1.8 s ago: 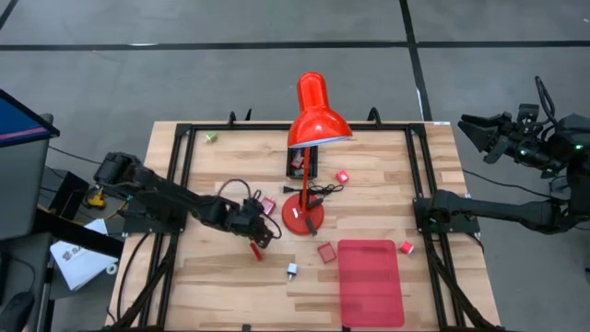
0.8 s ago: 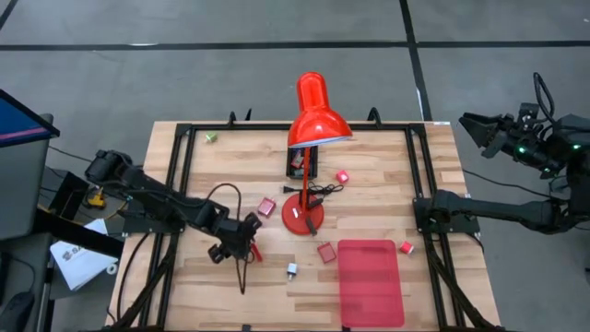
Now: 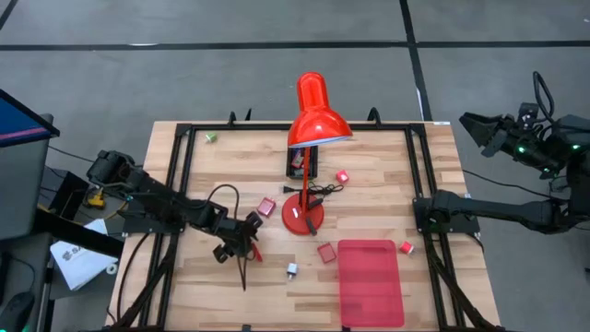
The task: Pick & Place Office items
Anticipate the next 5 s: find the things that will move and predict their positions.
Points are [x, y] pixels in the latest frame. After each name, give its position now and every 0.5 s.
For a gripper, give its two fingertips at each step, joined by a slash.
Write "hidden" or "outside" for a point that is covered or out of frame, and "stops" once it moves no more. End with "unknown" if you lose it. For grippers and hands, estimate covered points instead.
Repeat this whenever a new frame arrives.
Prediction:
red USB stick: [256, 251] [257, 251] [260, 248] [267, 229] [280, 172] hidden hidden hidden [304, 161] stops
robot's left gripper: [257, 240]/[248, 250] [261, 242]/[252, 252] [257, 243]/[254, 247] [265, 225]/[264, 229] [280, 163]/[281, 166] [303, 159]/[304, 160] [298, 159]/[301, 162] [297, 150]/[303, 157] [246, 130]/[255, 136] [215, 133]/[230, 133] [209, 128]/[224, 130]

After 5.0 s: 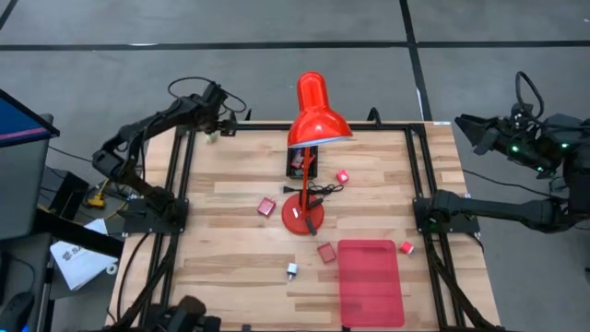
robot's left gripper: [209, 128]/[224, 130] [211, 126]/[224, 133] [233, 159]/[239, 172] [239, 215]/[247, 225] [246, 216]/[257, 224] [234, 203]/[246, 213] [212, 174]/[223, 184] [213, 167]/[224, 179] [219, 169]/[230, 181] [222, 169]/[233, 182] [223, 171]/[234, 184]
robot's right gripper: [453, 118]/[459, 115] [448, 119]/[454, 116] [443, 130]/[448, 127] [440, 140]/[444, 136] [429, 161]/[431, 158] [372, 182]/[376, 176] [327, 224]/[337, 219] [309, 245]/[319, 239] [307, 233]/[321, 228] [309, 234]/[323, 228] [308, 238]/[321, 233]

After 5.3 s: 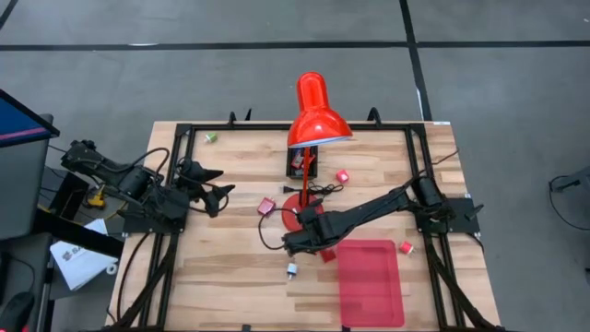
robot's left gripper: [224, 172]/[234, 185] [226, 174]/[235, 187] [226, 174]/[235, 187] [226, 174]/[235, 187] [226, 175]/[236, 188] [221, 187]/[228, 203] [225, 173]/[235, 186] [224, 165]/[235, 176] stops
robot's right gripper: [303, 237]/[316, 232] [304, 233]/[317, 229] [311, 235]/[314, 234] [319, 241]/[322, 240] [347, 215]/[350, 215] [359, 174]/[362, 173] [337, 159]/[339, 159] [311, 165]/[312, 164] [306, 164]/[308, 163] [302, 163]/[306, 162] [329, 156]/[338, 151]

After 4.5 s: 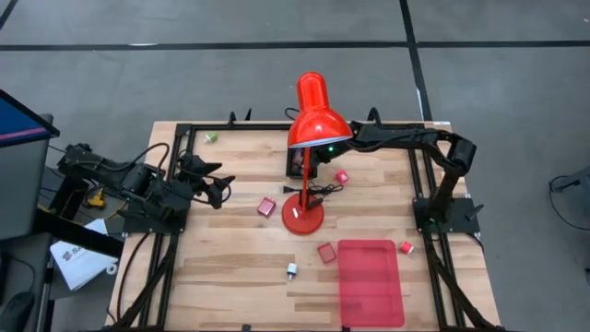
pink cube charger: [342, 177] [342, 177] [342, 177] [342, 177] [342, 177] hidden [379, 199] [389, 232] hidden hidden [382, 247]
robot's right gripper: [302, 163]/[306, 162] [329, 156]/[338, 151] [344, 166]/[354, 160] [338, 181]/[350, 172] [338, 178]/[347, 172] [348, 169]/[354, 165] [379, 206]/[382, 202] [387, 244]/[389, 236] [386, 257]/[387, 249] [384, 257]/[388, 239] [406, 250]/[413, 238]

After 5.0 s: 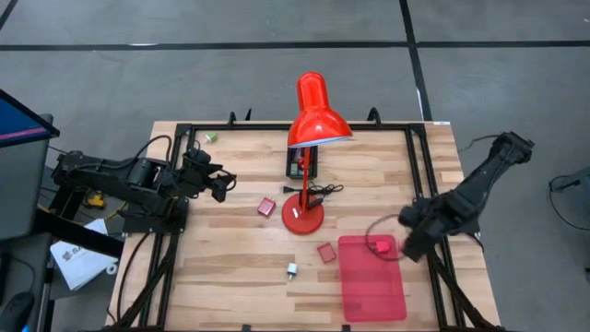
pink plastic tray: [372, 278] [372, 278] [372, 278] [371, 269] [370, 259] [369, 265] [368, 270] [367, 275] [367, 277] stops
robot's left gripper: [223, 166]/[235, 175] [223, 164]/[235, 173] [223, 164]/[236, 172] [227, 166]/[238, 176] [229, 174]/[239, 184] [229, 172]/[239, 182] [234, 174]/[243, 183] stops
robot's right gripper: [406, 250]/[413, 238] [415, 246]/[420, 232] [409, 252]/[419, 243] [372, 252]/[386, 257] [379, 213]/[390, 218] [367, 216]/[376, 220] [367, 200]/[374, 204] [358, 225]/[364, 228] [346, 217]/[352, 219] [346, 224]/[352, 226] [343, 232]/[347, 233]

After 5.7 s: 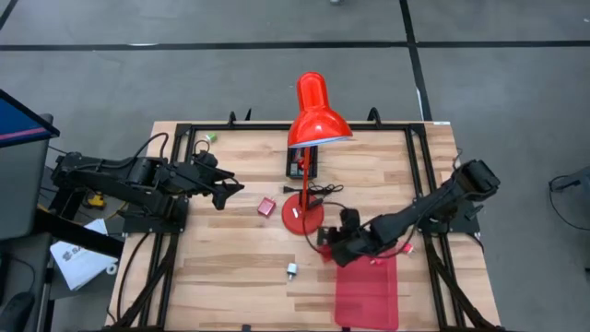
red and white cube charger: [407, 248] [407, 248] [407, 248] [407, 248] hidden hidden hidden [402, 217] stops
robot's right gripper: [325, 235]/[329, 235] [378, 224]/[382, 225] [401, 228]/[406, 230] [413, 246]/[418, 248] [413, 249]/[418, 250] [407, 246]/[411, 248] [399, 241]/[404, 242] [366, 245]/[370, 246] [371, 293]/[372, 293] [382, 309]/[382, 309] [391, 313]/[391, 313]

